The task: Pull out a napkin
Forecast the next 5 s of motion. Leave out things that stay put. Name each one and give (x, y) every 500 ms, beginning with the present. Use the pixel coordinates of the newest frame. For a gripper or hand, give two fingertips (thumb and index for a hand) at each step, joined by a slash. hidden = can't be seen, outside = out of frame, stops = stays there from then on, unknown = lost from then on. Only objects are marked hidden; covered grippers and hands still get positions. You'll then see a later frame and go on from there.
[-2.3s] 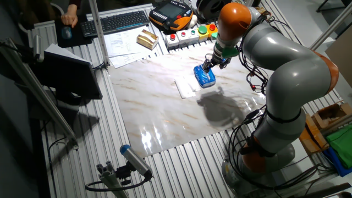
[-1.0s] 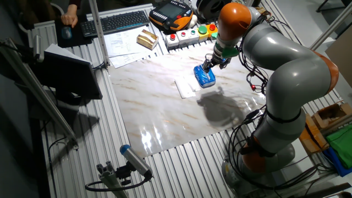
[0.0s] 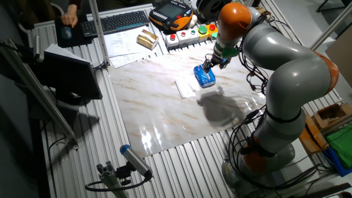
gripper: (206, 71)/(220, 68) (206, 71)/(220, 68) (206, 71)/(219, 68) (209, 71)/(216, 69) (211, 71)/(211, 71) (210, 72)/(210, 72) (209, 73)/(209, 73) stops

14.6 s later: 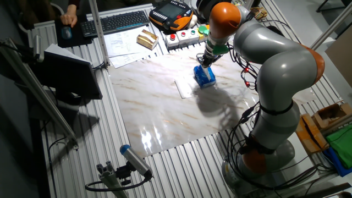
white paper napkin: (206, 70) (206, 70) (206, 70) (205, 69) (206, 71) (203, 75) (200, 78) (196, 80) (193, 83) (190, 86) (189, 87)
gripper: (205, 66)/(205, 66) (206, 65)/(206, 65) (207, 66)/(207, 66) (207, 66)/(207, 66) (208, 66)/(208, 66) (204, 67)/(204, 67) (200, 68)/(200, 68) (197, 70)/(197, 70) (194, 71)/(196, 71) (194, 70)/(203, 69) (201, 68)/(209, 67)

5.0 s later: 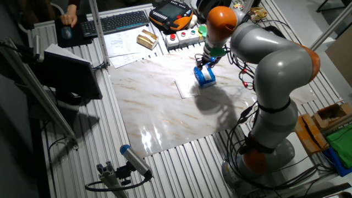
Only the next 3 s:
human hand: (71, 27)/(70, 24) (71, 27)/(70, 24) (73, 25)/(70, 22) (113, 6)/(110, 9) (120, 7)/(117, 12) (126, 8)/(124, 14) (133, 8)/(130, 17)
gripper: (200, 68)/(208, 67) (205, 68)/(210, 67) stops

